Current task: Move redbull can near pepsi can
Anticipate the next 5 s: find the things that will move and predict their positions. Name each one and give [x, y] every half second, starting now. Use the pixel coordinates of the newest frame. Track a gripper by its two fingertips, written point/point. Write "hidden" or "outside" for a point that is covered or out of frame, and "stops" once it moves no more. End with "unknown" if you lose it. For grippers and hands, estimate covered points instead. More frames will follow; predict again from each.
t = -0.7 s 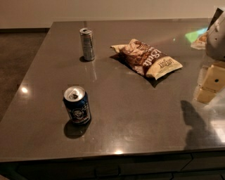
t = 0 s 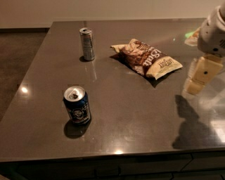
robot gripper with tan fingers: [186, 97]/[185, 42] [162, 82]/[168, 35] [141, 72]/[152, 30] [123, 66]/[137, 28] [108, 60]/[124, 25] [98, 56]/[114, 24] [91, 52]/[107, 22] [87, 51]/[102, 22] [83, 50]/[98, 22] [82, 48]/[94, 25] [82, 43]/[87, 33]

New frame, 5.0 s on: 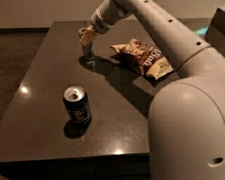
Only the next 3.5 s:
slim silver Red Bull can: [87, 44] [90, 46] [92, 48] [94, 55] [93, 68] [93, 77] [95, 81] [96, 83]
robot gripper with tan fingers: [82, 43]/[87, 33] [85, 45]/[90, 35] [89, 48]/[93, 36] [91, 56]/[95, 43] [91, 69]/[95, 53] [91, 79]/[94, 61] [94, 83]/[95, 64] [95, 85]/[95, 65]

